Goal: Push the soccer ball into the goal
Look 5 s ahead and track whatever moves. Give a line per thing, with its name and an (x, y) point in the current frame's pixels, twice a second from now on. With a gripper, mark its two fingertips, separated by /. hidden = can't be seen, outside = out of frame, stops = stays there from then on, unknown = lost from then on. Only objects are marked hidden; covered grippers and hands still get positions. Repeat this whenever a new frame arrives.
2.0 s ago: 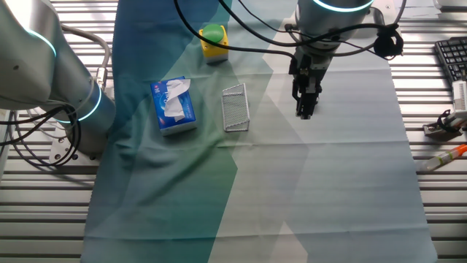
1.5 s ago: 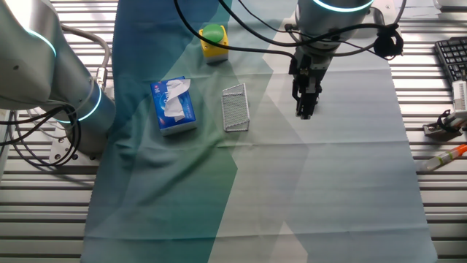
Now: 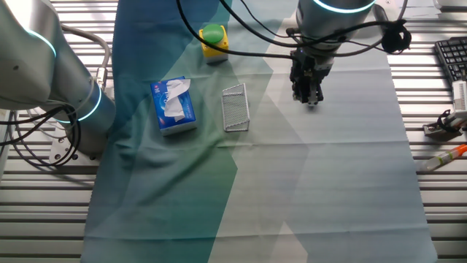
gripper: (298, 96)/(298, 97) (303, 92)/(303, 92) (336, 82)/(336, 82) (354, 78)/(354, 78) (350, 87)/(350, 87) (340, 91)/(340, 91) stops

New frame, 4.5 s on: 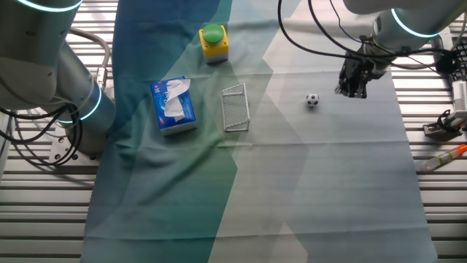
small soccer ball: (312, 100) (312, 100) (312, 100) (312, 100) (312, 100) (306, 101) (299, 101) (288, 102) (277, 101) (272, 100) (273, 100)
gripper: (339, 92)/(339, 92) (338, 92)/(338, 92) (338, 93)/(338, 93) (336, 97)/(336, 97) (333, 96)/(333, 96) (325, 99)/(325, 99) (315, 100)/(315, 100) (295, 103)/(295, 103) stops

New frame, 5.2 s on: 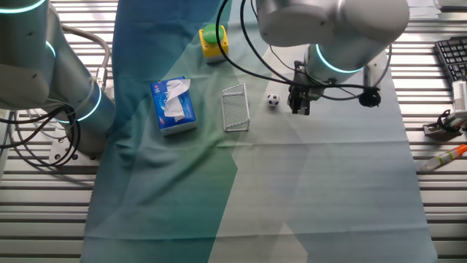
small soccer ball: (273, 100) (273, 100) (273, 100) (273, 100) (273, 100) (273, 100) (271, 100) (265, 100) (262, 100) stops
gripper: (291, 103)/(291, 103) (292, 103)/(292, 103) (291, 103)/(291, 103) (291, 103)/(291, 103) (291, 103)/(291, 103) (286, 98)/(286, 98) (282, 102)/(282, 102) (277, 100)/(277, 100) (272, 103)/(272, 103) stops

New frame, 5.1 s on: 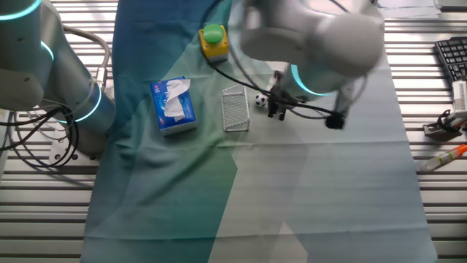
small soccer ball: (261, 100) (261, 100) (261, 100) (261, 100) (261, 100) (261, 100) (260, 100) (258, 100) (256, 99) (251, 100) (249, 101)
gripper: (271, 104)/(271, 104) (272, 103)/(272, 103) (272, 103)/(272, 103) (271, 102)/(271, 102) (272, 102)/(272, 102) (271, 102)/(271, 102) (272, 102)/(272, 102) (268, 100)/(268, 100) (267, 99)/(267, 99) (263, 101)/(263, 101) (262, 101)/(262, 101)

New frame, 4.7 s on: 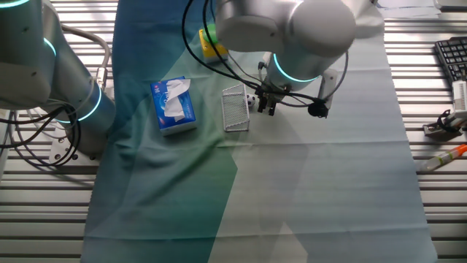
gripper: (263, 102)/(263, 102) (261, 101)/(261, 101) (261, 102)/(261, 102) (261, 103)/(261, 103) (260, 101)/(260, 101) (259, 98)/(259, 98) (253, 102)/(253, 102) (251, 104)/(251, 104) (250, 104)/(250, 104) (252, 102)/(252, 102) (254, 102)/(254, 102)

